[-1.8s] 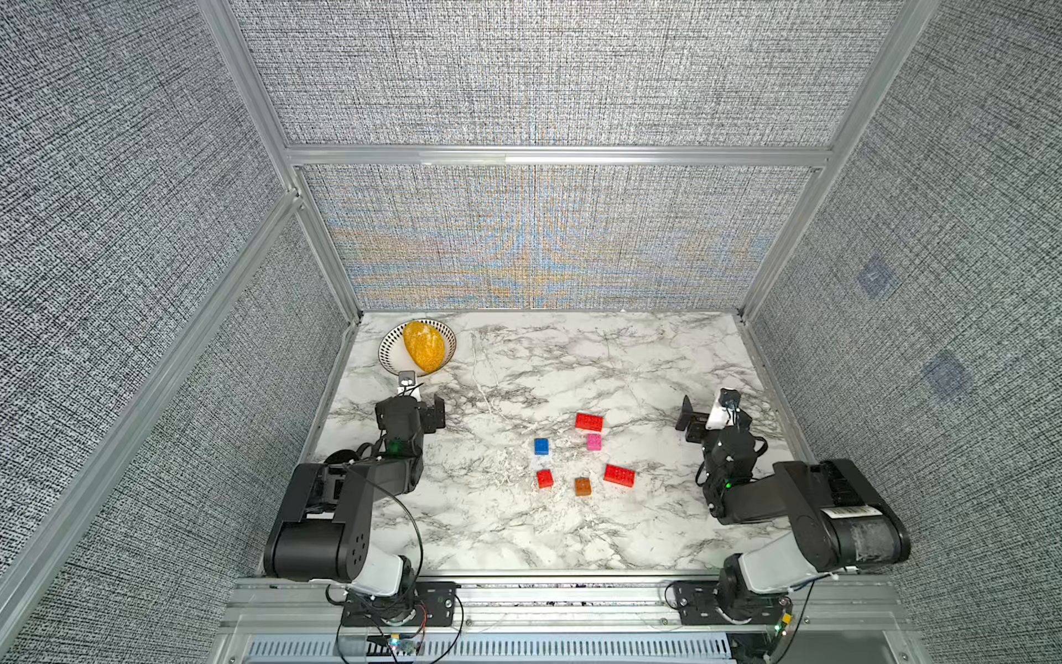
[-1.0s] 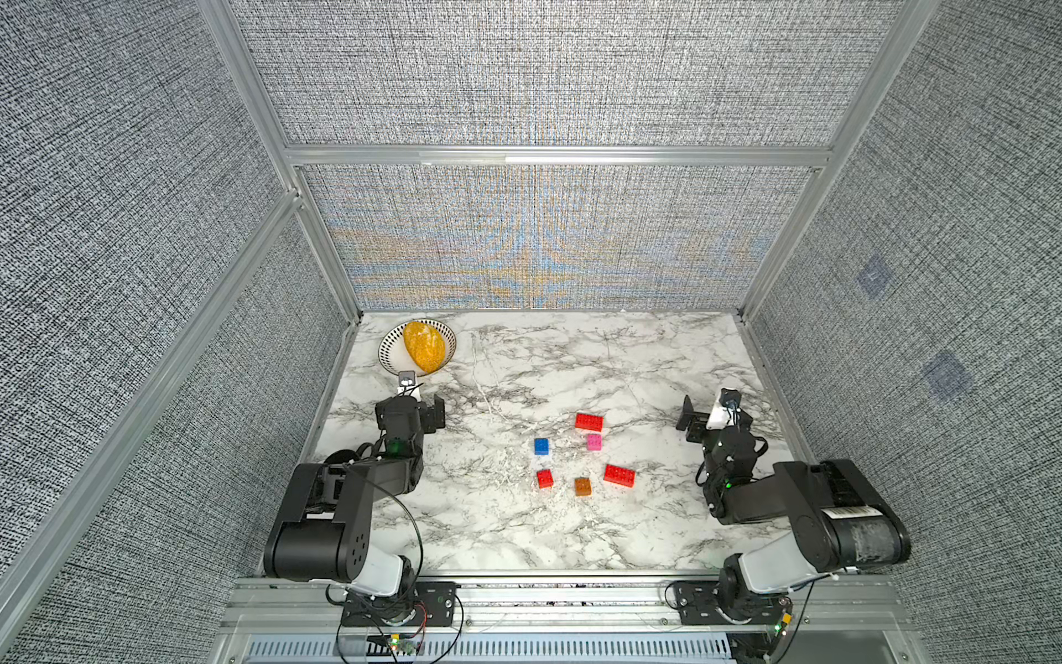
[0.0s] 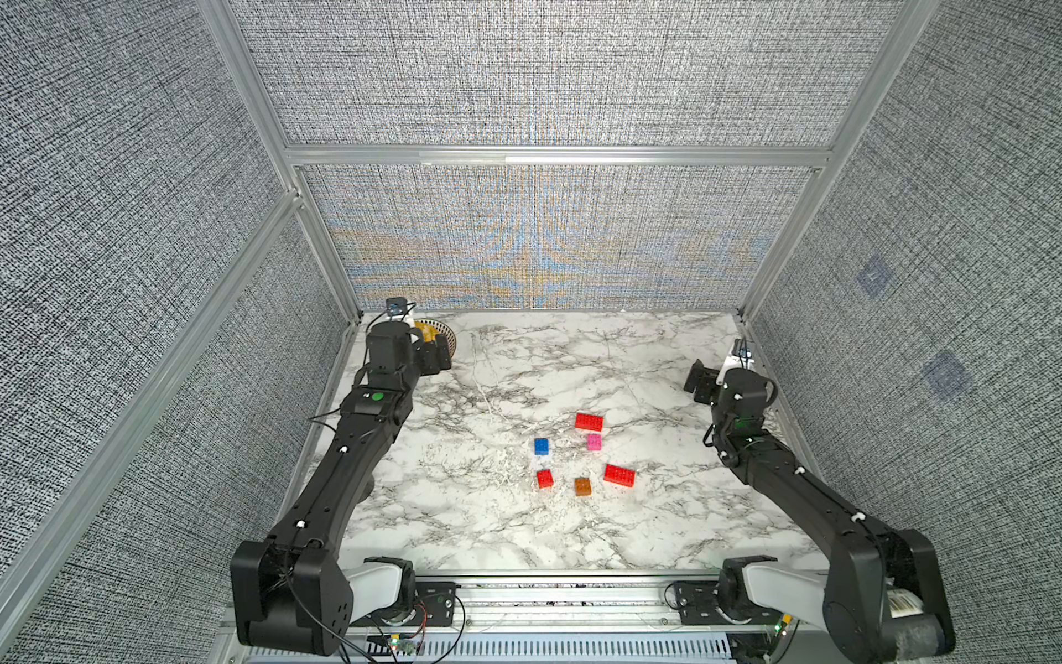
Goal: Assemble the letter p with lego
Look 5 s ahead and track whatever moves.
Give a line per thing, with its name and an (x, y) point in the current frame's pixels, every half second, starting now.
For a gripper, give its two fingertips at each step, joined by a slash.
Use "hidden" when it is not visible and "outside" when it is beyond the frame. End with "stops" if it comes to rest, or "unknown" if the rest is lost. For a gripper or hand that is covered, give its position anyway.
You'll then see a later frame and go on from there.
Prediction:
left gripper: (388, 339)/(445, 335) (466, 354)/(516, 357) (524, 383)/(561, 393) (526, 410)/(558, 422) (528, 430)/(556, 437) (526, 428)/(553, 427) (526, 440)/(551, 438) (528, 444)/(552, 442) (531, 447)/(551, 445) (533, 445)/(549, 444) (533, 438)/(550, 436)
right gripper: (695, 360)/(750, 372) (677, 377)/(730, 383) (669, 385)/(720, 390) (667, 388)/(717, 393) stops

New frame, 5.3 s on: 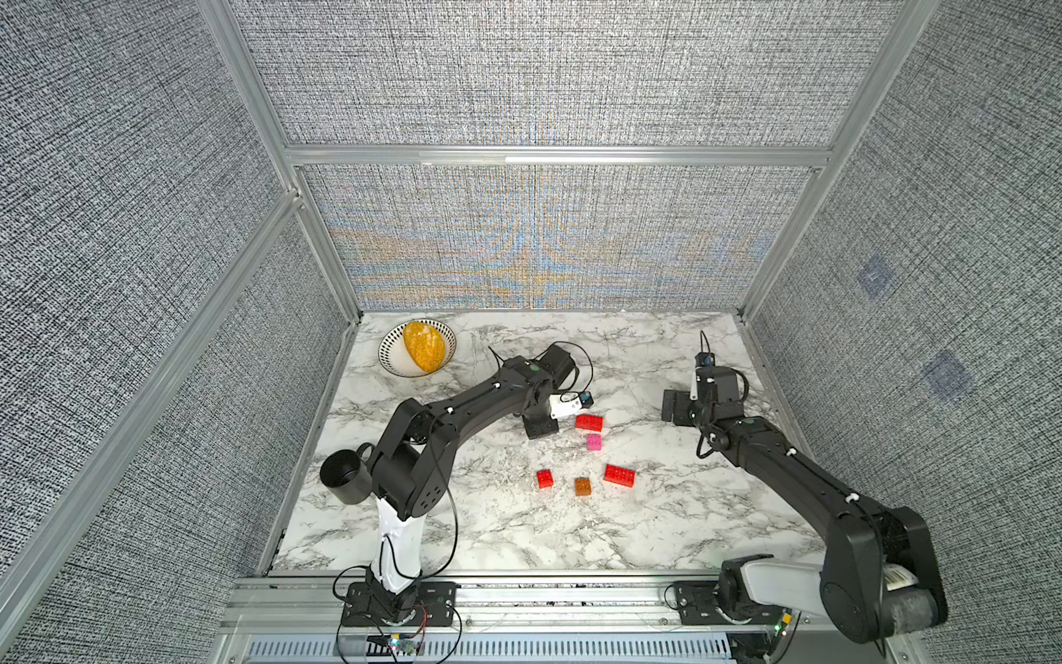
left gripper: (534, 430)/(551, 427) (540, 442)/(557, 439) (543, 467)/(559, 463) (542, 475)/(559, 472) (542, 476)/(558, 472) (541, 476)/(558, 473) (540, 478)/(556, 474) (541, 477)/(558, 474) (547, 475)/(563, 472) (539, 460)/(564, 459) (523, 438)/(556, 441)
right gripper: (667, 392)/(712, 395) (667, 392)/(712, 395) (667, 391)/(712, 395) (669, 390)/(714, 395) (669, 390)/(714, 395) (669, 390)/(714, 395) (668, 390)/(712, 395) (667, 390)/(712, 395) (667, 390)/(712, 395) (651, 408)/(689, 406) (625, 438)/(650, 425)

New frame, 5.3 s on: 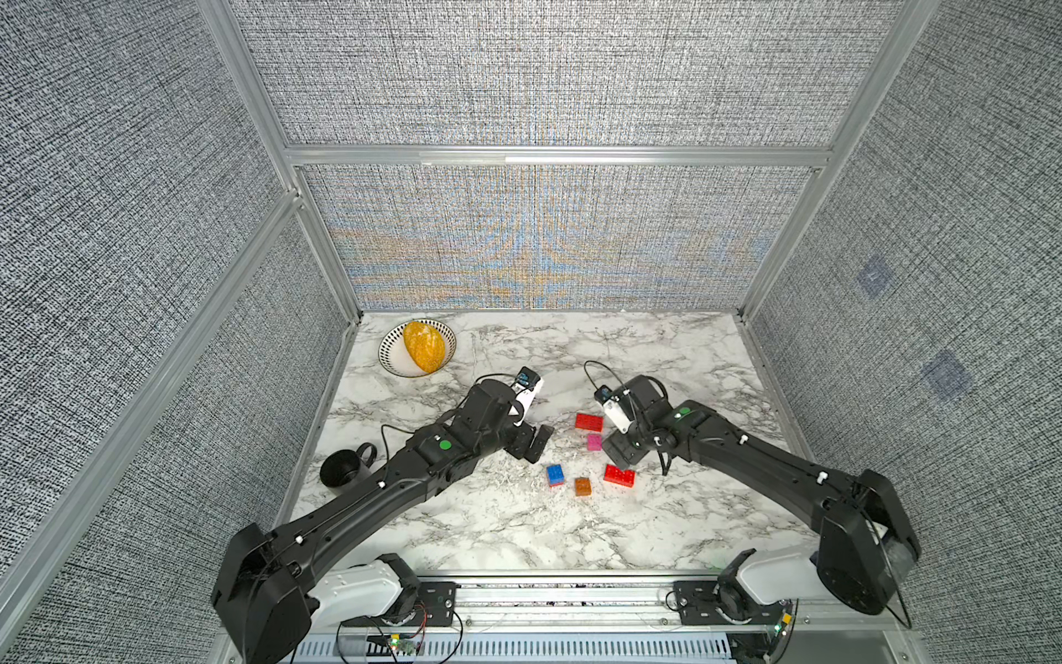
left gripper: (513, 425)/(551, 430) (502, 416)/(542, 416) (501, 412)/(541, 412) (500, 414)/(540, 414) (495, 424)/(535, 424) (487, 439)/(528, 438) (470, 438)/(513, 436) (437, 435)/(480, 431) stops
right gripper: (609, 456)/(627, 437) (606, 477)/(623, 457) (610, 482)/(623, 462) (612, 482)/(620, 466) (610, 478)/(619, 462) (606, 475)/(613, 460) (589, 467)/(591, 452) (576, 473)/(574, 458) (573, 481)/(568, 466) stops

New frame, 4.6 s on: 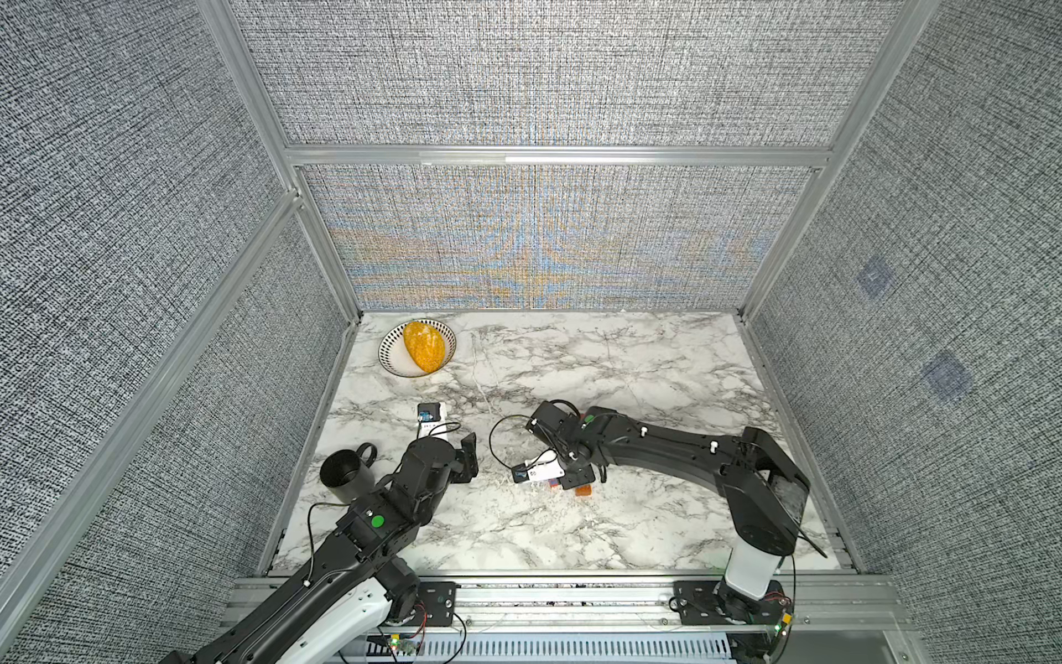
left gripper: (431, 437)/(475, 433) (436, 439)/(479, 435) (441, 440)/(484, 437) (443, 440)/(486, 438) (443, 440)/(486, 438) (443, 440)/(486, 438) (443, 440)/(486, 438) (451, 438)/(493, 436) (494, 426)/(528, 427) (528, 446)/(553, 445) (538, 459)/(558, 453)
right gripper: (571, 480)/(566, 465) (569, 478)/(564, 463) (567, 476)/(562, 461) (566, 475)/(561, 460) (564, 473)/(561, 458) (562, 472)/(559, 456) (559, 472)/(560, 455) (565, 461)/(569, 439) (596, 431)/(612, 412) (622, 410)/(636, 392) (635, 401)/(647, 382)

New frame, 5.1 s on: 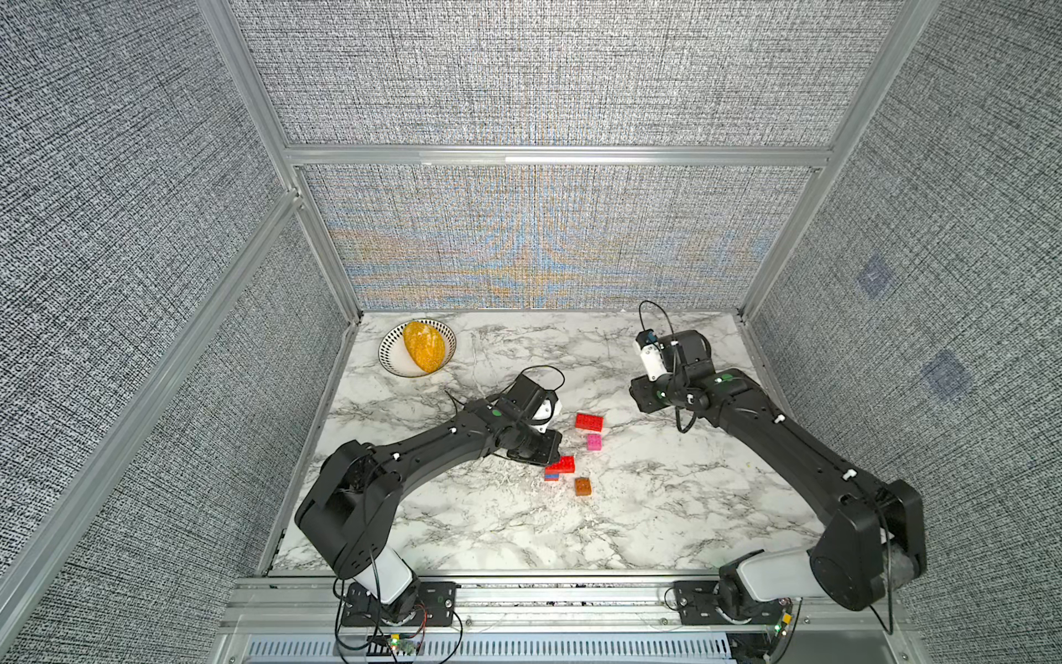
left gripper: (538, 460)/(558, 453) (538, 464)/(554, 458) (536, 455)/(554, 449) (527, 438)/(546, 432) (513, 430)/(533, 424) (507, 433)/(527, 429) (511, 438)/(531, 437) (497, 435)/(517, 434) (472, 429)/(491, 427) (446, 423)/(465, 420) (441, 425)/(460, 422)
right gripper: (636, 400)/(647, 382) (635, 401)/(647, 382) (630, 405)/(641, 387) (609, 425)/(617, 406) (587, 449)/(591, 430) (590, 450)/(592, 434) (591, 448)/(592, 435) (585, 451)/(586, 438) (574, 455)/(576, 442) (564, 460)/(566, 447) (564, 465)/(564, 452)

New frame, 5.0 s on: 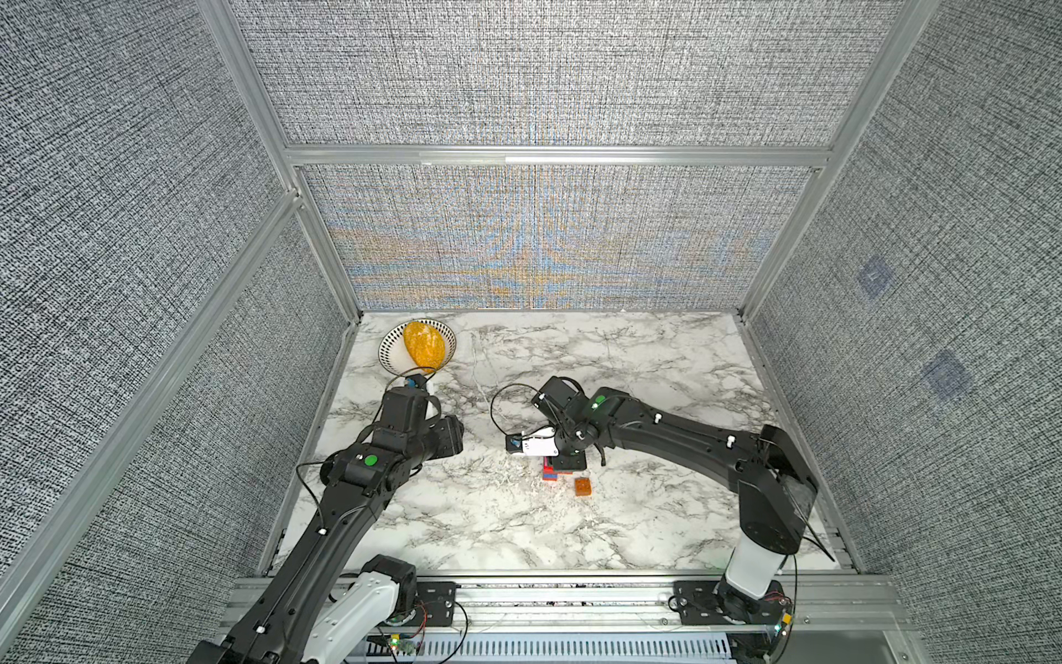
right gripper: (564, 465)/(564, 452) (564, 468)/(564, 455) (563, 465)/(563, 452) (561, 463)/(562, 451) (549, 453)/(556, 442) (546, 461)/(554, 450) (544, 467)/(552, 455) (543, 469)/(552, 457) (543, 470)/(551, 458) (537, 468)/(547, 457) (531, 465)/(543, 456)

